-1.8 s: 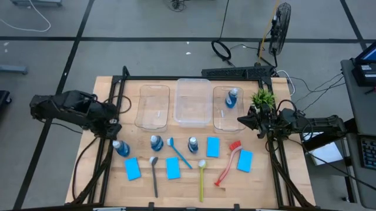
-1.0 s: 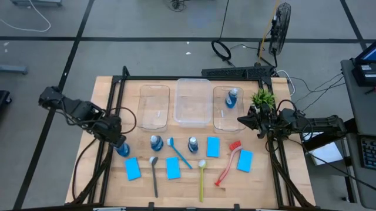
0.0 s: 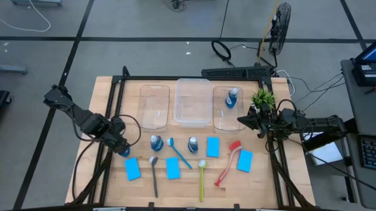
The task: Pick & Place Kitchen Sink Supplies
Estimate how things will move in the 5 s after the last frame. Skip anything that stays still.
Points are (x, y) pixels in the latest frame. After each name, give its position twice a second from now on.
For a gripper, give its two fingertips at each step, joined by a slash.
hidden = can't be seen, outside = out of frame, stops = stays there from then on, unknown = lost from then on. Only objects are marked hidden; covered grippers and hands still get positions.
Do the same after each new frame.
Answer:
blue dish soap bottle: (121, 148) (121, 148) (121, 148) (121, 148) (121, 148) (121, 148) (121, 148) (123, 149) (125, 151) (127, 153) (142, 156)
robot's left gripper: (111, 141)/(118, 146) (110, 140)/(118, 146) (109, 142)/(117, 147) (110, 141)/(118, 146) (111, 141)/(118, 146) (111, 142)/(118, 146) (113, 142)/(118, 146) (113, 142)/(117, 145) (115, 144)/(119, 148) (118, 145)/(121, 149) (132, 150)/(133, 154)

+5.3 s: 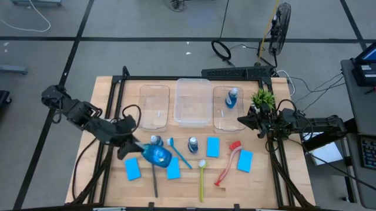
blue dish soap bottle: (155, 154) (179, 141) (193, 132) (203, 125) (207, 127) (206, 129) (204, 131) (204, 131) (206, 133) stops
robot's left gripper: (143, 146)/(144, 150) (166, 133)/(167, 139) (181, 125)/(182, 130) (192, 118)/(194, 124) (197, 119)/(198, 125) (196, 122)/(196, 128) (195, 124)/(195, 130) (195, 123)/(194, 130) (198, 126)/(198, 132) (201, 125)/(200, 132) (202, 125)/(201, 132)
robot's right gripper: (238, 119)/(238, 119) (239, 118)/(239, 118) (234, 119)/(234, 119) (235, 117)/(234, 115) (227, 117)/(226, 113) (218, 124)/(216, 117) (210, 127)/(208, 116) (205, 129)/(202, 118) (202, 132)/(200, 121) (202, 133)/(200, 123) (202, 135)/(200, 125)

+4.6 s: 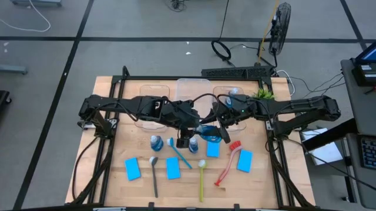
blue dish soap bottle: (209, 133) (209, 133) (209, 133) (209, 132) (210, 128) (218, 115) (230, 103) (233, 104) (231, 101) (229, 99) (227, 98)
robot's left gripper: (201, 125)/(201, 132) (202, 125)/(201, 132) (202, 125)/(201, 132) (202, 125)/(201, 132) (202, 120)/(201, 133) (190, 107)/(191, 121) (174, 107)/(176, 120) (172, 107)/(174, 120) (172, 107)/(175, 120) (171, 107)/(174, 119) (163, 109)/(164, 121)
robot's right gripper: (202, 134)/(200, 124) (202, 135)/(200, 126) (201, 135)/(200, 128) (201, 135)/(200, 129) (201, 131)/(200, 125) (211, 114)/(212, 108) (223, 100)/(226, 95) (230, 98)/(232, 95) (227, 95)/(230, 92) (224, 93)/(229, 90) (223, 92)/(228, 90)

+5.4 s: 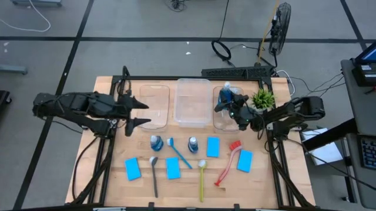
robot's left gripper: (150, 107)/(151, 120) (141, 109)/(142, 120) (140, 111)/(141, 121) (140, 110)/(141, 121) (140, 111)/(141, 121) (140, 111)/(141, 121) (140, 111)/(141, 121) (140, 110)/(141, 121) (142, 110)/(143, 119) (149, 121)/(151, 129) (146, 138)/(150, 145)
robot's right gripper: (220, 90)/(225, 89) (221, 90)/(227, 88) (223, 88)/(229, 87) (221, 87)/(227, 86) (221, 88)/(227, 87) (221, 84)/(228, 83) (225, 83)/(231, 81) (235, 93)/(236, 92) (238, 109)/(238, 109) (240, 117)/(240, 117) (241, 117)/(241, 117)

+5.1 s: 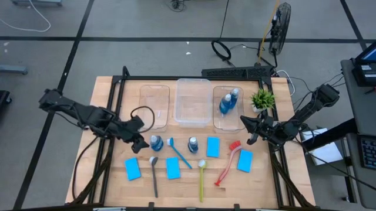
blue dish soap bottle: (156, 143) (156, 143) (156, 143) (156, 143) (156, 143) (156, 143) (156, 143) (156, 143) (157, 143) (160, 141) (171, 137)
robot's left gripper: (144, 139)/(149, 146) (142, 142)/(149, 148) (143, 140)/(151, 146) (148, 134)/(155, 140) (150, 135)/(157, 142) (152, 134)/(159, 142) (154, 136)/(161, 144) (152, 137)/(159, 144) (155, 137)/(158, 141) (154, 135)/(157, 139) (162, 127)/(164, 131)

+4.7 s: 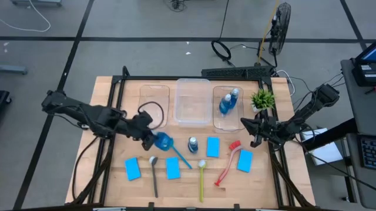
blue dish soap bottle: (162, 141) (178, 134) (194, 127) (209, 126) (220, 126) (223, 126) (221, 125) (220, 126) stops
robot's left gripper: (156, 133)/(159, 137) (168, 121)/(169, 126) (187, 118)/(188, 124) (203, 116)/(204, 122) (215, 116)/(216, 123) (217, 116)/(217, 123) (216, 117)/(216, 123) (214, 118)/(214, 124) (215, 118)/(215, 124) stops
robot's right gripper: (241, 120)/(241, 119) (239, 118)/(240, 116) (237, 120)/(240, 113) (235, 124)/(238, 113) (234, 126)/(235, 113) (231, 123)/(229, 112) (223, 126)/(221, 116) (218, 127)/(214, 117) (215, 130)/(212, 120) (215, 130)/(213, 122) (216, 131)/(213, 123)

